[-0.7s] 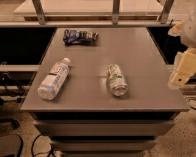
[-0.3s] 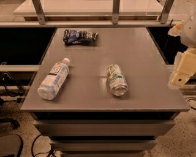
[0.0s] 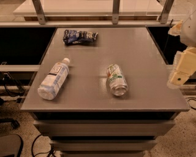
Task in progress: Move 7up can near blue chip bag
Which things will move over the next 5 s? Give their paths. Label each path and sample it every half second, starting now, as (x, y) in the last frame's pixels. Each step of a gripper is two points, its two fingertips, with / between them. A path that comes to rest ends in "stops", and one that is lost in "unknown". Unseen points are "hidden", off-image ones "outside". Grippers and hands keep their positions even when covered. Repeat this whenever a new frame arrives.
robot gripper: (172, 86)/(169, 33) (160, 86)/(162, 35) (145, 86)/(152, 38) (130, 86)/(142, 42) (119, 86)/(137, 47) (111, 87)/(134, 52) (105, 87)/(134, 58) (100, 88)/(134, 63) (97, 89)/(131, 65) (104, 90)/(125, 72) (108, 87)/(122, 74)

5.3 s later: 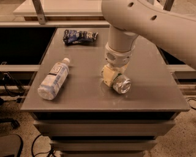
7up can: (116, 80) (114, 74) (111, 67) (107, 58) (103, 49) (101, 47) (98, 45) (95, 43) (92, 43) (91, 43) (90, 44)
robot gripper: (109, 86)/(120, 74) (108, 81)/(118, 69) (105, 74)/(114, 62) (101, 65)/(110, 53) (98, 56)/(106, 45) (96, 54)/(104, 43) (93, 52)/(101, 41) (90, 50)/(98, 39) (88, 49)/(96, 39) (86, 50)/(94, 40) (85, 51)/(93, 40)

